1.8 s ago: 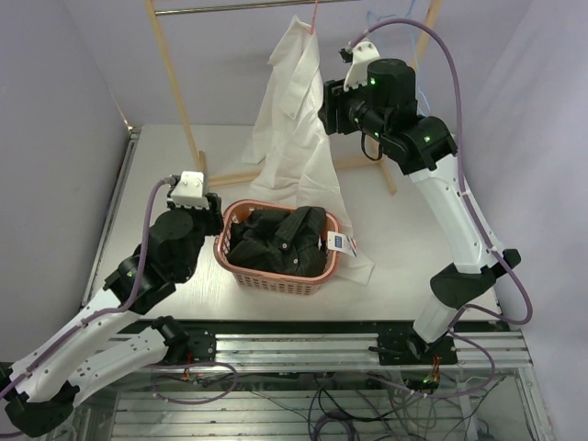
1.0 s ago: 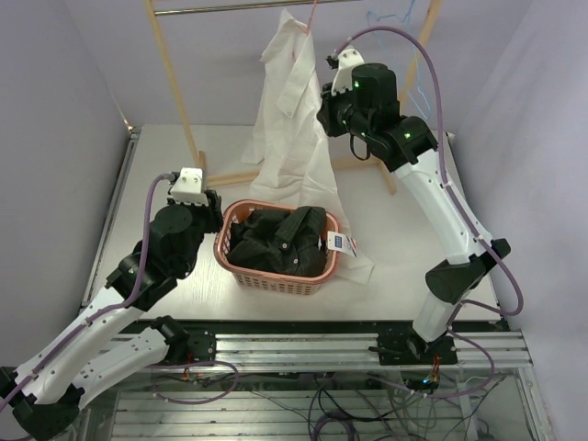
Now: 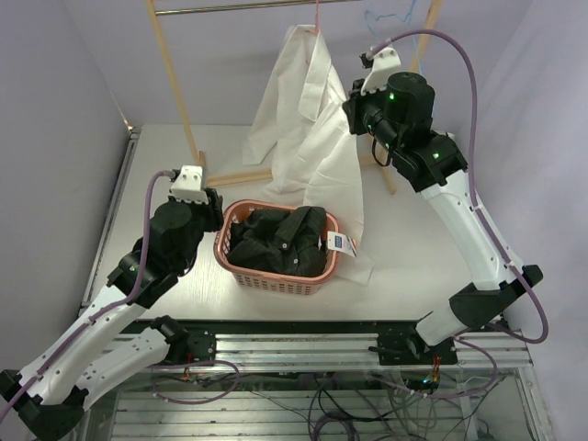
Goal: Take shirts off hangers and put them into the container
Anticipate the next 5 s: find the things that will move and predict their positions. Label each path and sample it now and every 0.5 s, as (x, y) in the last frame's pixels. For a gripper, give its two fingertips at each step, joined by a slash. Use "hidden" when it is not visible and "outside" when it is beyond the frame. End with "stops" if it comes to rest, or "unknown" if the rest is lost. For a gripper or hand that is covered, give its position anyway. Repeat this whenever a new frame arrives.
white shirt: (310, 158) (304, 156) (307, 156) (325, 150) (343, 152) (354, 160) (365, 168) (371, 200) (376, 218) (377, 224) (378, 210)
pink wire hanger: (318, 61) (311, 60) (313, 58) (337, 51) (355, 56) (362, 71) (368, 86) (361, 142) (355, 167) (349, 175) (353, 165)
robot's left gripper: (203, 193)/(221, 195) (203, 193)/(221, 194) (204, 193)/(223, 195) (204, 194)/(224, 195) (206, 194)/(226, 195) (203, 193)/(225, 194) (215, 171)/(243, 177) (246, 128)/(270, 139) (296, 138)/(318, 157) (309, 142)/(329, 162) (323, 156)/(325, 158)
robot's right gripper: (346, 103)/(346, 103) (327, 108)/(343, 103) (334, 100)/(334, 100) (357, 84)/(357, 84) (381, 74)/(381, 74) (386, 67)/(386, 67) (416, 123)/(416, 123) (417, 191)/(417, 191) (411, 204)/(411, 204) (403, 210)/(403, 210) (408, 197)/(422, 189)

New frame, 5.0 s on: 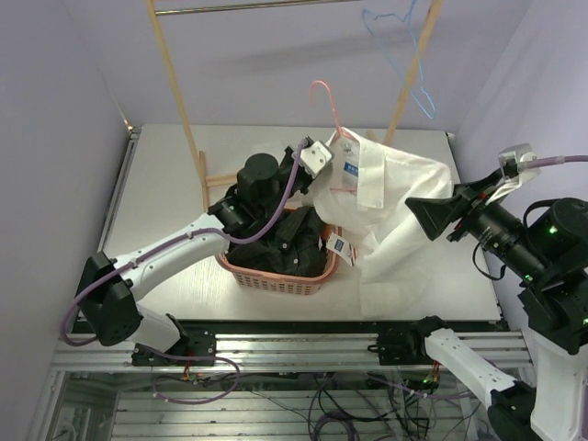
white shirt: (378, 208) (384, 166) (387, 178) (382, 175) (379, 183) (369, 199) (368, 199) (377, 184) (379, 171) (376, 169) (372, 177)
pink wire hanger: (354, 164) (345, 106) (361, 127) (359, 122) (356, 134) (341, 164) (335, 166) (343, 140) (342, 125) (339, 124) (334, 140)
robot's left gripper: (321, 153)/(323, 154) (297, 107)/(298, 108) (316, 134)/(317, 135) (314, 129)/(316, 131) (316, 135)/(317, 136) (297, 175)/(298, 176) (282, 177)/(283, 179) (302, 141)/(303, 142) (299, 133)/(301, 134) (295, 137)/(296, 138) (292, 157)/(294, 158)
robot's right gripper: (409, 195)/(429, 185) (422, 169)/(450, 161) (382, 166)/(404, 155) (376, 174)/(396, 166) (385, 167)/(385, 167) (455, 155)/(455, 155) (461, 156)/(471, 157) (380, 217)/(408, 206) (389, 200)/(423, 195) (384, 182)/(417, 183) (414, 168)/(414, 168)

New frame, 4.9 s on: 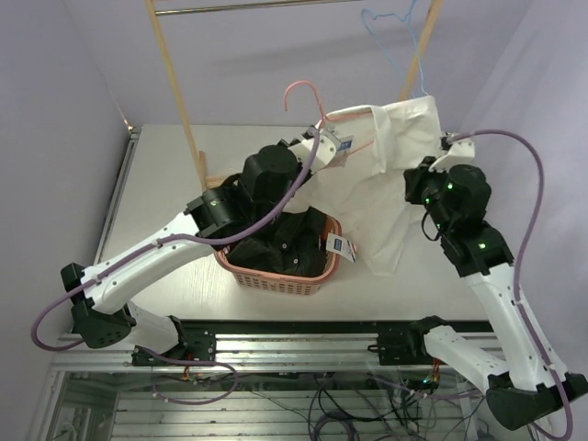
white shirt: (369, 175) (393, 195) (395, 207) (377, 222) (379, 230) (379, 230) (379, 231) (378, 233) (368, 243) stops
pink wire hanger: (335, 135) (322, 178) (313, 193) (323, 191) (333, 192) (342, 190) (343, 192) (345, 193) (349, 193) (360, 191) (357, 193)
robot's left gripper: (293, 153)/(295, 155) (277, 183)/(278, 184) (274, 193)/(275, 195) (291, 182)/(292, 184) (293, 186)/(294, 188) (300, 184)/(301, 186) (300, 184)/(301, 186) (302, 187)/(303, 189) (310, 184)/(311, 186) (321, 181)/(321, 183) (318, 184)/(319, 186)
robot's right gripper: (408, 171)/(408, 171) (480, 155)/(480, 155) (460, 153)/(460, 153) (418, 190)/(454, 190) (465, 184)/(504, 190) (425, 197)/(458, 193) (434, 204)/(434, 204) (459, 175)/(459, 175) (442, 167)/(456, 165) (409, 205)/(421, 200) (407, 206)/(420, 200)

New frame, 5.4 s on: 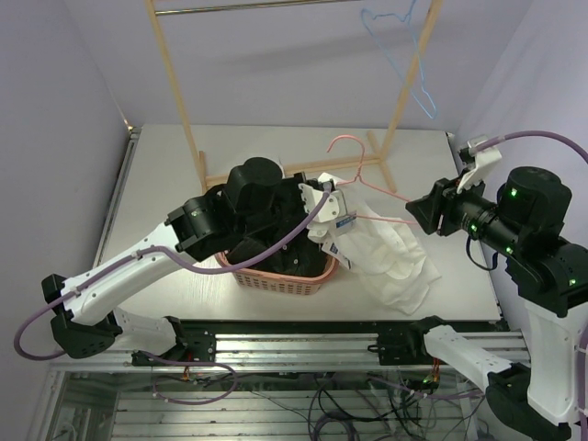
white shirt: (370, 243) (368, 234) (365, 225) (364, 223) (360, 222) stops
pink wire hanger: (354, 195) (370, 181) (387, 167) (400, 156) (406, 138) (388, 92) (372, 50) (360, 42) (354, 51) stops
robot's left gripper: (316, 185)/(316, 187) (321, 174)/(322, 176) (345, 143)/(346, 145) (333, 122)/(347, 138) (264, 142)/(281, 152) (204, 191)/(219, 195) (200, 200)/(212, 203) (209, 204)/(220, 207) (210, 205)/(223, 210) (207, 205)/(220, 209) (212, 205)/(224, 210)
robot's right gripper: (407, 202)/(419, 197) (408, 208)/(410, 208) (420, 192)/(421, 192) (427, 168)/(427, 168) (431, 157)/(431, 157) (410, 115)/(410, 115) (391, 68)/(391, 68) (371, 65)/(371, 65) (381, 130)/(416, 125) (359, 227)/(386, 231) (365, 233)/(393, 244)

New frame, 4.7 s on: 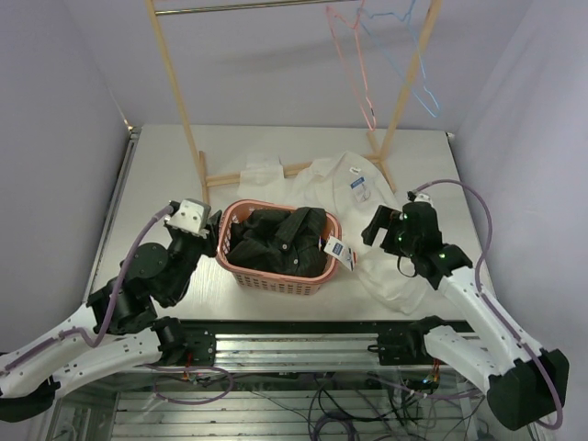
white shirt: (358, 220) (358, 220) (365, 219) (395, 203) (410, 170) (387, 142) (380, 138) (389, 154) (370, 158) (344, 155) (328, 164)
pink wire hanger: (354, 51) (353, 51) (352, 51) (352, 51) (352, 51) (350, 51) (339, 51) (355, 48) (347, 48) stops
robot's left gripper: (210, 205)/(222, 210) (214, 206)/(226, 210) (214, 206)/(227, 210) (217, 206)/(229, 211) (210, 205)/(222, 210) (206, 203)/(222, 208) (245, 199)/(277, 220) (281, 190)/(309, 212) (280, 159)/(281, 160) (267, 180)/(267, 181) (282, 199)/(296, 212)
robot's right gripper: (364, 232)/(392, 241) (360, 232)/(387, 243) (366, 233)/(366, 233) (431, 161)/(431, 161) (430, 93)/(430, 93) (420, 49)/(420, 49) (414, 42)/(414, 42) (418, 65)/(418, 65) (402, 60)/(402, 60) (380, 61)/(380, 61) (358, 77)/(358, 77)

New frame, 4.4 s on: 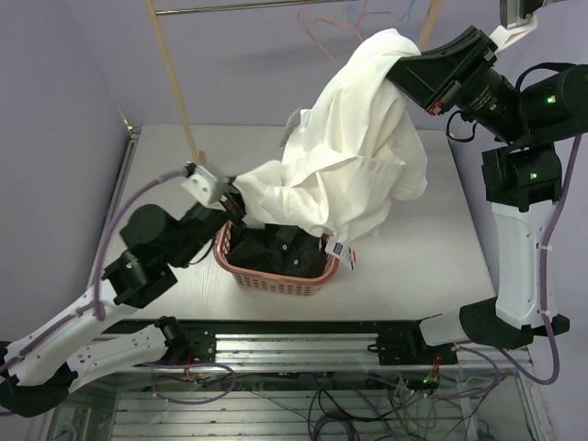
white shirt: (346, 154) (330, 163) (313, 171) (295, 200) (282, 242) (282, 247) (276, 244) stops
robot's left gripper: (263, 173)/(264, 174) (282, 197)/(295, 209) (221, 199)/(246, 205) (166, 206)/(187, 209) (167, 201)/(188, 204) (191, 201)/(212, 205) (221, 212)/(240, 219) (221, 210)/(241, 218) (217, 210)/(236, 217) (205, 208)/(225, 214) (187, 208)/(209, 211)
robot's right gripper: (381, 61)/(381, 61) (361, 76)/(361, 76) (338, 88)/(338, 88) (283, 124)/(283, 124) (282, 209)/(282, 209) (289, 250)/(289, 250) (279, 254)/(279, 254) (273, 244)/(291, 234) (275, 203)/(297, 193) (352, 199)/(385, 192) (386, 223)/(417, 226)

